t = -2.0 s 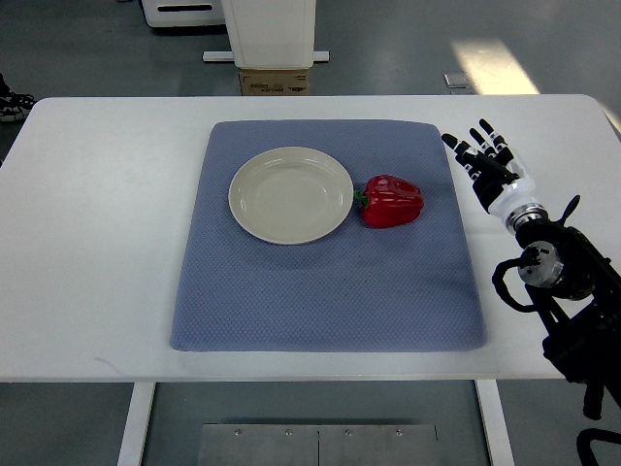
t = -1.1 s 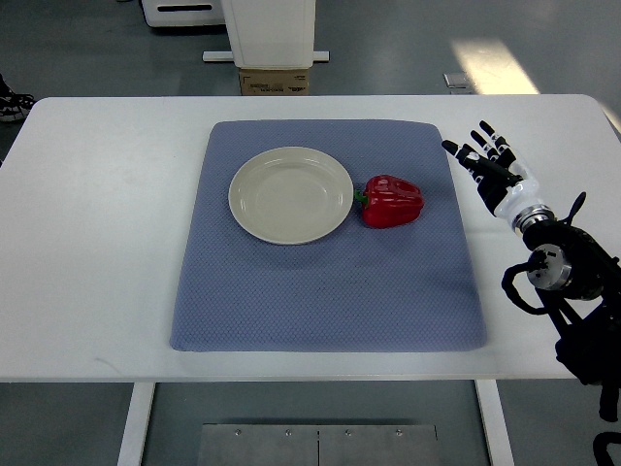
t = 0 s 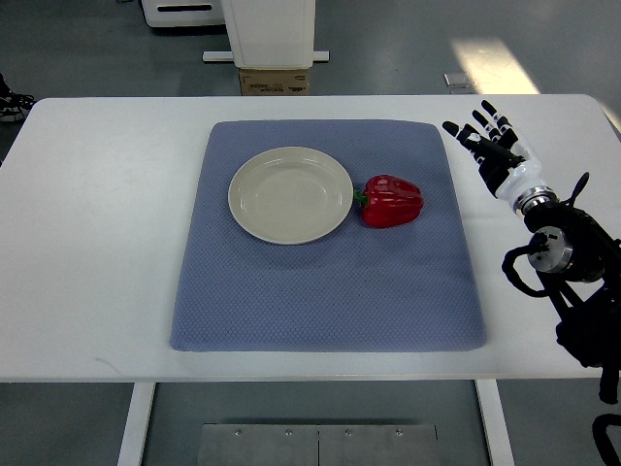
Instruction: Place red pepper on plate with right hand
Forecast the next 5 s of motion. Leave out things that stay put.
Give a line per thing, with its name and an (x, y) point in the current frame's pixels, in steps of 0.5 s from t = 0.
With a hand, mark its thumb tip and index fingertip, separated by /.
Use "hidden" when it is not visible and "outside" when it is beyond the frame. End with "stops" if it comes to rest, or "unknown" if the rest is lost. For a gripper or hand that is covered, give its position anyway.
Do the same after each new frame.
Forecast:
right robot hand: (444, 124)/(483, 102) (445, 123)/(481, 104) (435, 121)/(468, 88) (415, 129)/(441, 62) (384, 157)/(386, 70) (379, 202)/(358, 117) (375, 210)/(349, 132) (384, 217)/(355, 151) (392, 221)/(364, 166) (393, 219)/(367, 169) (391, 213)/(368, 166)

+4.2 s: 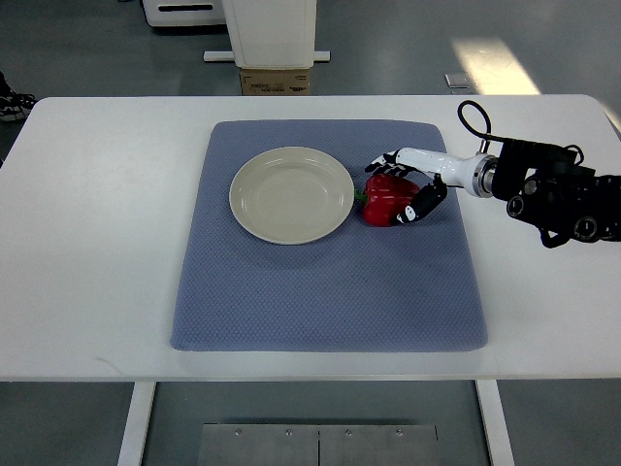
red bell pepper: (391, 200) (391, 195) (381, 188) (332, 172) (291, 162) (288, 179) (290, 189) (297, 192) (301, 197) stops
right robot hand: (394, 222)/(366, 170) (392, 216)/(367, 168) (381, 209)/(359, 162) (332, 193)/(310, 145) (291, 184)/(270, 134) (288, 201)/(268, 152) (288, 211)/(271, 162) (293, 210)/(275, 149) (311, 191)/(302, 115) (361, 146)/(375, 85) (411, 101)/(448, 56)

